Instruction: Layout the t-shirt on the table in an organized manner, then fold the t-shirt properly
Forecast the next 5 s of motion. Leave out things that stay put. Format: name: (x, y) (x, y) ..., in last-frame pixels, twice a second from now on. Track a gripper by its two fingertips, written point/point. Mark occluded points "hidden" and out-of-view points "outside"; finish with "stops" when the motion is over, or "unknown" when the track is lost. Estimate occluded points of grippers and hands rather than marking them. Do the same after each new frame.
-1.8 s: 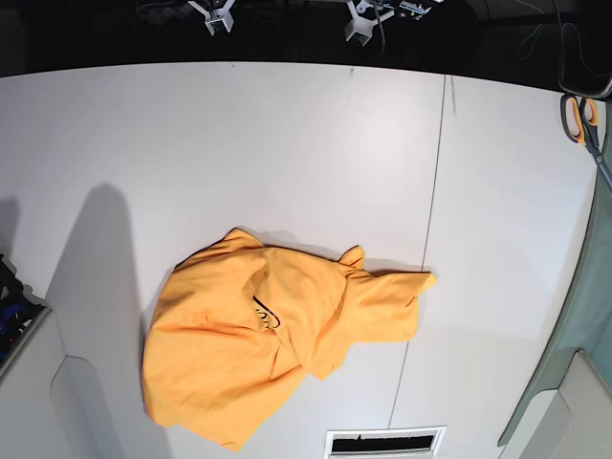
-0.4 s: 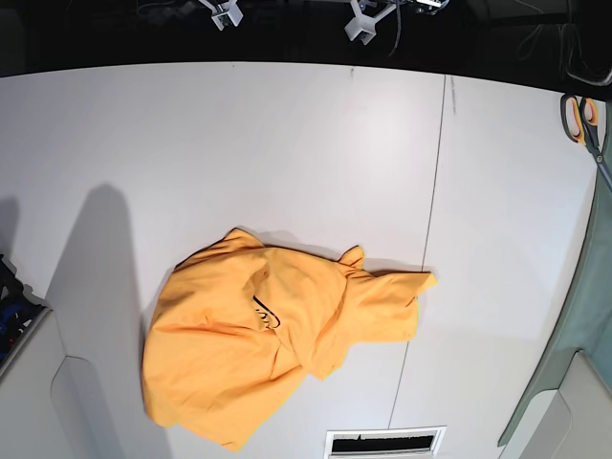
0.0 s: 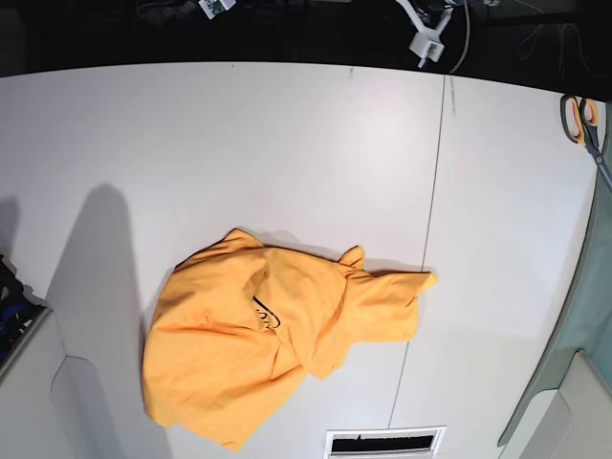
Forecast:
orange t-shirt: (262, 328) (262, 328) (262, 328) (262, 328) (262, 330) (265, 336) (272, 332) (281, 289) (271, 283) (255, 280) (249, 278)
robot's left gripper: (376, 26)/(372, 24) (445, 133)/(440, 130) (466, 190)/(448, 175) (410, 247)/(384, 228) (405, 283)/(377, 273) (362, 284)/(362, 284) (411, 309)/(411, 309) (460, 299)/(459, 298) (432, 299)/(424, 296) (382, 260)/(362, 251) (341, 267)/(316, 257)
robot's right gripper: outside (219, 89)/(203, 96) (197, 179)/(182, 183) (218, 245)/(193, 245) (237, 261)/(220, 261) (247, 259)/(246, 259) (253, 338)/(252, 339) (241, 406)/(240, 407) (224, 395)/(188, 396) (219, 267)/(183, 266) (227, 262)/(209, 262)

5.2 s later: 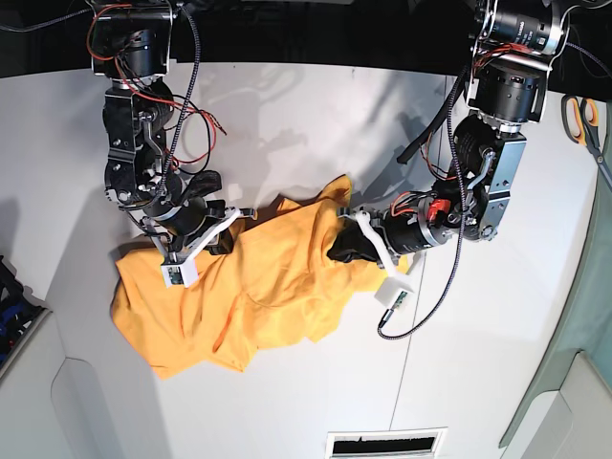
orange t-shirt: (249, 276) (283, 287) (278, 252) (283, 238) (286, 238) (287, 237) (295, 235) (316, 231) (323, 229) stops
robot's left gripper: (327, 256)/(326, 255) (417, 306)/(415, 305) (435, 285)/(434, 284) (453, 252)/(439, 237) (485, 213)/(469, 200) (457, 213)/(432, 198) (426, 213)/(424, 212) (491, 251)/(489, 250) (489, 249)/(488, 248) stops
robot's right gripper: (232, 253)/(231, 253) (133, 282)/(132, 282) (16, 237)/(15, 237) (55, 210)/(35, 203) (69, 193)/(50, 184) (74, 187)/(56, 178) (77, 187)/(59, 176) (100, 218)/(83, 207) (159, 228)/(139, 224) (139, 229)/(119, 225) (146, 221)/(130, 217)

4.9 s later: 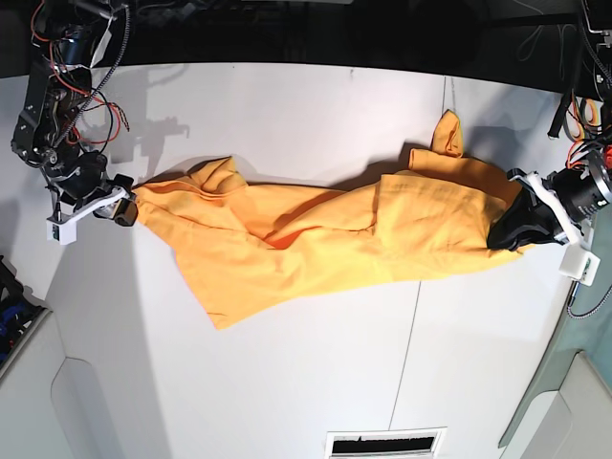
orange t-shirt: (324, 229) (332, 229) (355, 206) (344, 228) (305, 258) (272, 269) (253, 267) (253, 268) (254, 270) (255, 270) (260, 271)
robot's left gripper: (488, 246)/(486, 245) (500, 255)/(499, 254) (570, 306)/(568, 305) (589, 327)/(587, 326) (483, 408)/(481, 406) (364, 449)/(362, 448) (270, 405)/(249, 396) (413, 369)/(394, 362) (417, 268)/(394, 260) (381, 262)/(357, 254) (366, 272)/(365, 272)
robot's right gripper: (140, 220)/(121, 214) (141, 213)/(139, 213) (90, 160)/(89, 160) (23, 178)/(22, 178) (11, 216)/(11, 215) (11, 223)/(10, 223) (21, 227)/(20, 226) (58, 174)/(47, 165) (118, 147)/(106, 138) (184, 200)/(164, 185) (185, 198)/(183, 197)

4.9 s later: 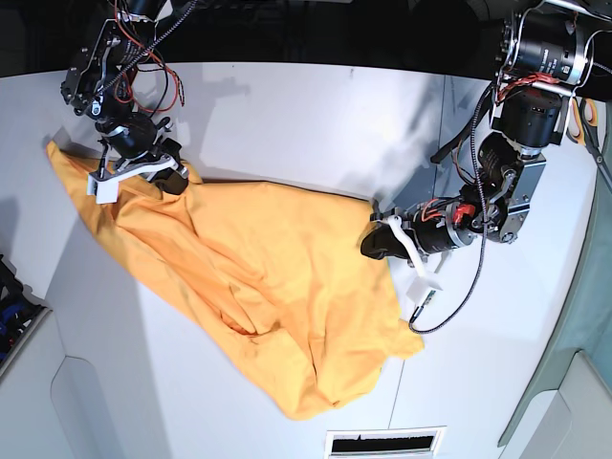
orange t-shirt: (260, 272) (262, 268) (242, 260) (228, 254) (228, 252) (227, 251) (225, 251) (221, 256) (225, 269) (228, 267) (229, 266)
robot's left gripper: (363, 256)/(362, 256) (397, 323)/(397, 322) (370, 296)/(358, 289) (358, 196)/(341, 187) (323, 184)/(302, 174) (284, 168)/(282, 168) (317, 185)/(316, 184) (297, 269)/(296, 267) (220, 299)/(218, 298) (228, 272)/(208, 262) (247, 212)/(228, 202)
robot's right gripper: (181, 197)/(180, 196) (147, 213)/(145, 212) (106, 226)/(84, 216) (129, 140)/(109, 131) (181, 179)/(162, 170) (210, 182)/(208, 181) (216, 163)/(215, 163) (191, 213)/(189, 213) (160, 252)/(159, 252) (138, 237)/(120, 231) (107, 238)/(94, 229)

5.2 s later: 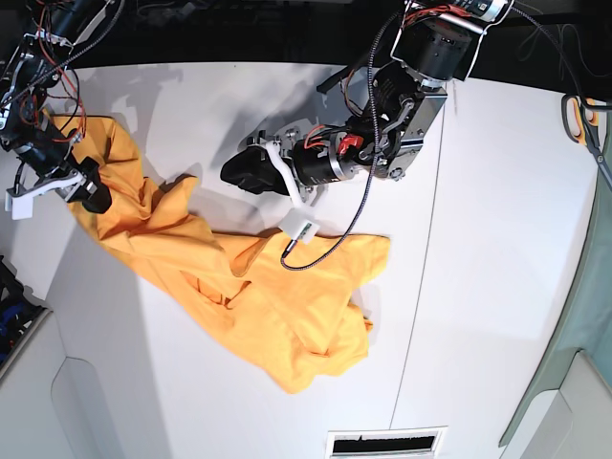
orange t-shirt: (229, 266) (229, 266) (229, 266) (229, 265) (229, 263) (228, 260) (228, 259) (227, 258) (227, 257) (227, 256) (222, 244)
robot's left gripper: (241, 192)/(222, 182) (227, 243)/(202, 231) (223, 243)/(197, 233) (192, 245)/(191, 245) (200, 239)/(183, 230) (185, 210)/(168, 205) (178, 208)/(160, 200) (191, 200)/(169, 186) (197, 218)/(173, 204) (182, 218)/(180, 217) (163, 175)/(162, 173)
robot's right gripper: (108, 212)/(96, 203) (85, 146)/(74, 137) (80, 137)/(69, 128) (81, 137)/(69, 128) (80, 138)/(69, 129) (78, 140)/(67, 131) (78, 140)/(67, 131) (78, 140)/(67, 131) (80, 137)/(69, 129) (81, 136)/(70, 128) (74, 139)/(62, 130)

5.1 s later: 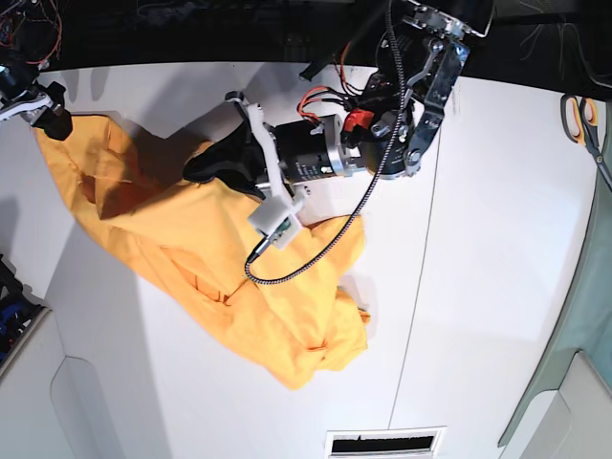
orange t-shirt: (221, 241) (222, 236) (230, 231) (249, 229) (251, 219) (255, 216) (259, 213) stops
robot's left gripper: (179, 170)/(177, 169) (249, 174)/(248, 172) (322, 174)/(321, 172) (392, 207)/(391, 206) (352, 190)/(350, 181) (434, 210)/(420, 203) (433, 206)/(419, 197) (425, 175)/(410, 162) (425, 133)/(410, 120) stops
robot's right gripper: (62, 141)/(49, 133) (23, 152)/(9, 145) (58, 160)/(45, 152) (38, 183)/(24, 175) (33, 193)/(19, 185) (42, 198)/(29, 189) (47, 233)/(36, 223) (138, 279)/(135, 278) (312, 316)/(287, 331) (290, 289)/(268, 305) (254, 330)/(252, 332)

